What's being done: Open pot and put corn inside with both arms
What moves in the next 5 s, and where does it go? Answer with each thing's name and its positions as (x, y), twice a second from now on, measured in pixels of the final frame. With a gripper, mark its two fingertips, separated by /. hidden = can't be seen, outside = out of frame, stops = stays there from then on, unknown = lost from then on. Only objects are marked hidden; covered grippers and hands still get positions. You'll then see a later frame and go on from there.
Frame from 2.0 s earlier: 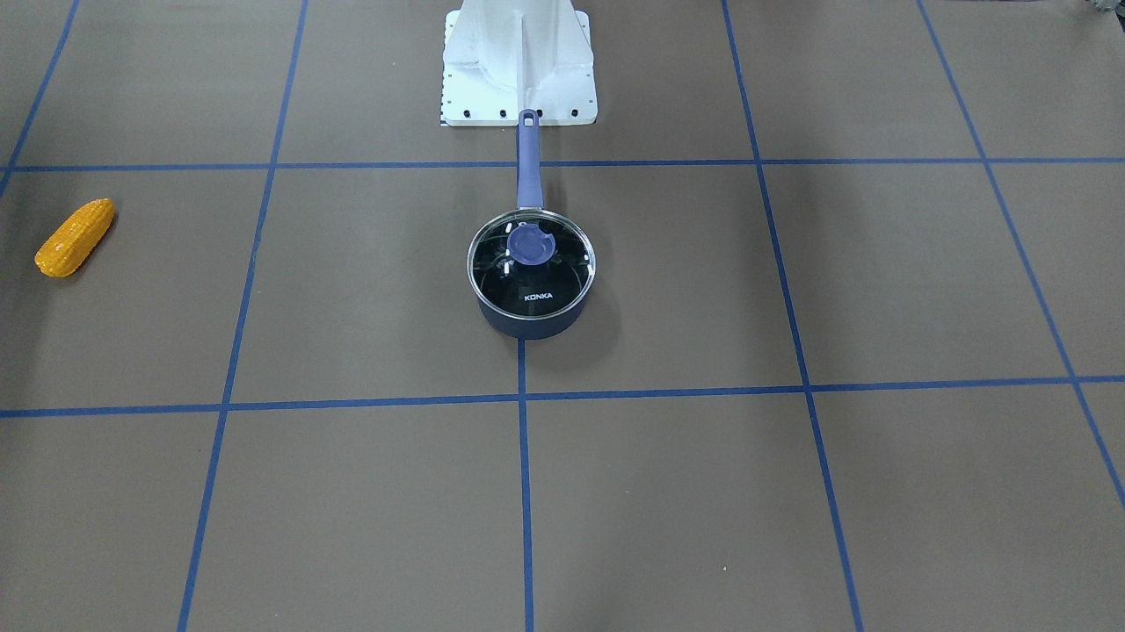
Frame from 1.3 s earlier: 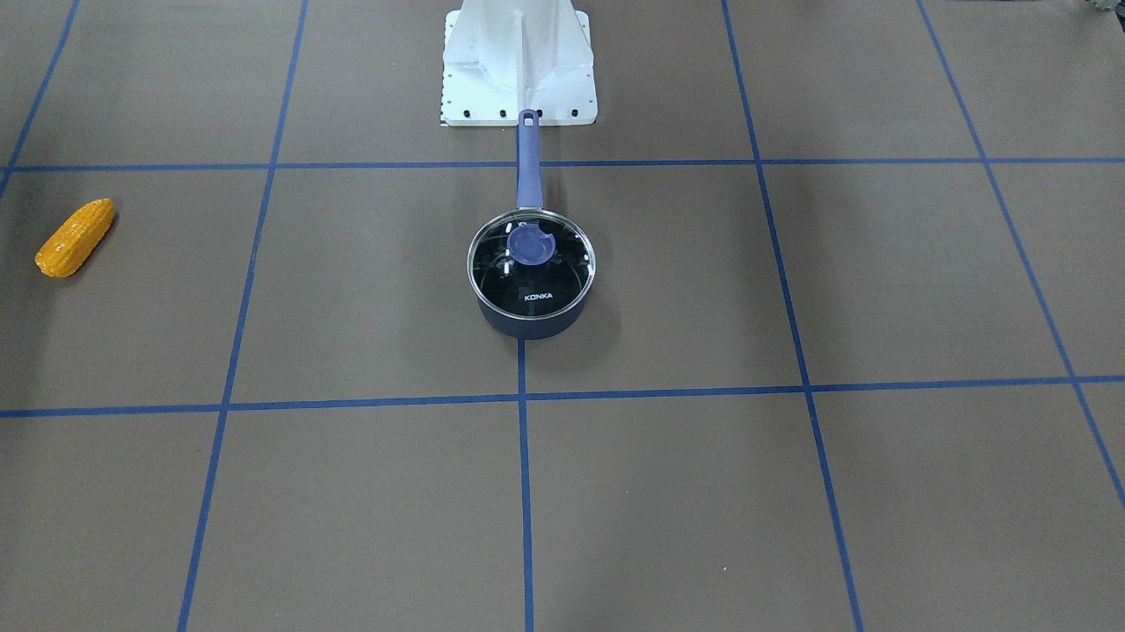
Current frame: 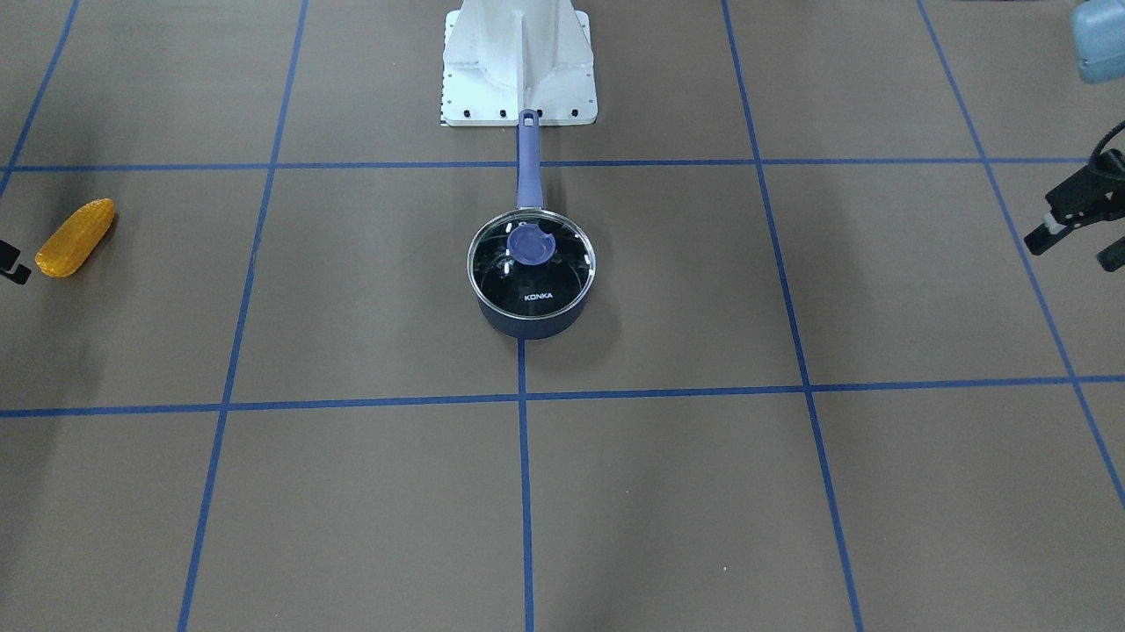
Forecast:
yellow corn cob: (76, 237) (76, 237) (76, 237) (75, 236) (74, 235) (73, 235) (70, 243) (66, 252) (61, 262) (56, 268) (57, 270)
robot's left gripper: (1065, 268)/(997, 254) (911, 264)/(843, 256) (781, 251)/(712, 246) (708, 248)/(635, 245) (660, 260)/(586, 259) (618, 269)/(544, 271) (584, 262)/(514, 264) (573, 256)/(506, 257) (571, 260)/(506, 262) (564, 260)/(509, 261) (557, 259)/(512, 260)
robot's right gripper: outside (42, 258)/outside (66, 258)/(7, 251) (64, 252)/(8, 246) (58, 252)/(22, 249) (63, 251)/(37, 248) (59, 248)/(34, 246) (53, 272)/(27, 268) (47, 287)/(21, 282) (43, 291)/(17, 285) (39, 292)/(13, 286)

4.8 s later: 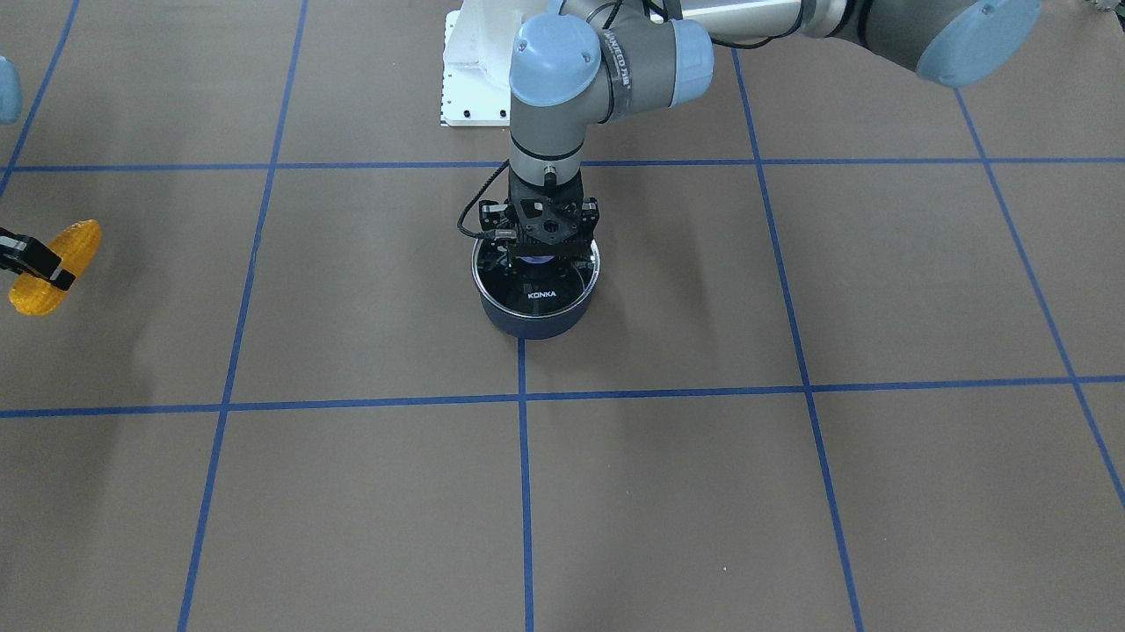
yellow corn cob: (54, 269) (60, 272) (110, 270) (228, 262) (320, 249) (406, 235) (483, 226) (502, 246) (518, 264) (522, 271) (526, 278)
glass lid with blue knob: (536, 263) (539, 261) (585, 264) (692, 275) (771, 281) (842, 286) (905, 290) (917, 290) stops
robot's left gripper: (558, 259)/(512, 261) (553, 254)/(507, 254) (593, 255)/(545, 254) (709, 269)/(660, 264) (828, 291)/(778, 284) (907, 300)/(861, 289) (940, 293)/(896, 281) (948, 296)/(905, 284) stops
robot's right gripper: (41, 292)/(14, 286) (40, 292)/(14, 286) (59, 304)/(31, 295) (178, 299)/(147, 287) (347, 272)/(317, 259) (444, 253)/(414, 241) (499, 251)/(469, 240) (515, 262)/(486, 251) (521, 288)/(493, 279) (534, 294)/(484, 281) (541, 297)/(476, 281)

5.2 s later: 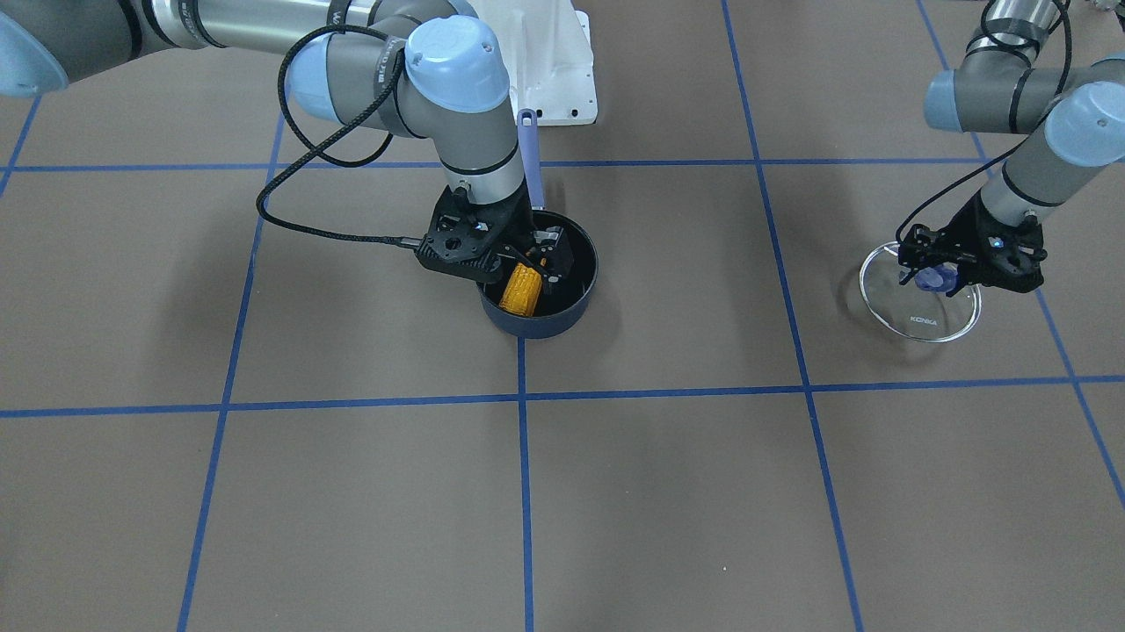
robot's left gripper: (943, 292)/(902, 282) (939, 293)/(898, 282) (936, 297)/(893, 286) (943, 294)/(887, 278) (1011, 280)/(951, 260) outside/(1061, 245) outside/(1108, 237) outside/(1123, 235) outside stops
robot's right gripper: (539, 299)/(472, 283) (529, 305)/(461, 289) (519, 305)/(450, 290) (487, 310)/(418, 294) (311, 338)/(239, 324) (85, 364)/(8, 353) outside outside outside outside outside

